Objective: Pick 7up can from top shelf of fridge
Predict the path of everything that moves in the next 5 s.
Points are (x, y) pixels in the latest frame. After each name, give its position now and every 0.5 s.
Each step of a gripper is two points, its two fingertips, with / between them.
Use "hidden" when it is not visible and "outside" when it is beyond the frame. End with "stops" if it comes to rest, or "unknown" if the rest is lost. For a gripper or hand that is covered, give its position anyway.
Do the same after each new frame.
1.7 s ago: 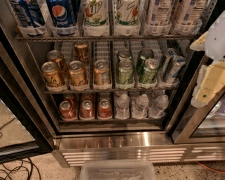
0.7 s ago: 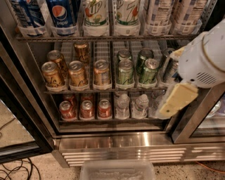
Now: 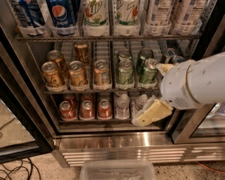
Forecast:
robot gripper with yellow fingers: (134, 123)/(157, 66) (127, 112)/(157, 60) (123, 106)/(157, 55) (120, 104)/(156, 52) (115, 102)/(154, 50) (98, 98)/(146, 45) (91, 95)/(147, 47) (82, 91)/(144, 49) (67, 83)/(126, 41) (61, 78)/(114, 38) (69, 73)/(112, 42)

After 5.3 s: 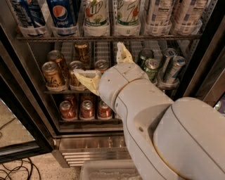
robot gripper with yellow fingers: (73, 71)/(120, 43) (88, 65)/(136, 40) (107, 63)/(155, 36) (102, 57)/(142, 27) (90, 49)/(121, 22) (93, 39)/(126, 14) (96, 29)/(130, 7) (83, 27)/(115, 7) (72, 29)/(101, 10) (72, 27)/(103, 10) (70, 26)/(102, 11)

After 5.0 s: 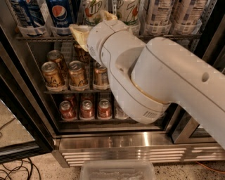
robot gripper with yellow fingers: (70, 26)/(102, 11) (68, 27)/(103, 13) (69, 30)/(103, 16) (76, 27)/(107, 18) (81, 25)/(112, 17) (78, 21)/(114, 12) (78, 19)/(115, 10) (79, 16)/(114, 7) (79, 12)/(113, 2) (77, 9)/(111, 1) (77, 7)/(109, 0)

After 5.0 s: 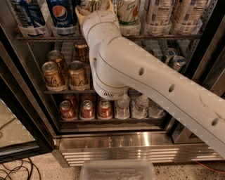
white and green 7up can: (95, 13) (95, 13) (95, 13) (95, 13) (95, 12) (95, 10) (97, 5) (82, 1) hidden (125, 38) (166, 70)
robot gripper with yellow fingers: (77, 7)/(109, 0) (78, 7)/(107, 0) (78, 8)/(107, 0) (79, 8)/(107, 1) (78, 8)/(107, 0) (78, 6)/(109, 0) (78, 2)/(114, 0) (54, 0)/(99, 0) (47, 0)/(102, 0) (100, 40)/(143, 30) (144, 69)/(183, 62)

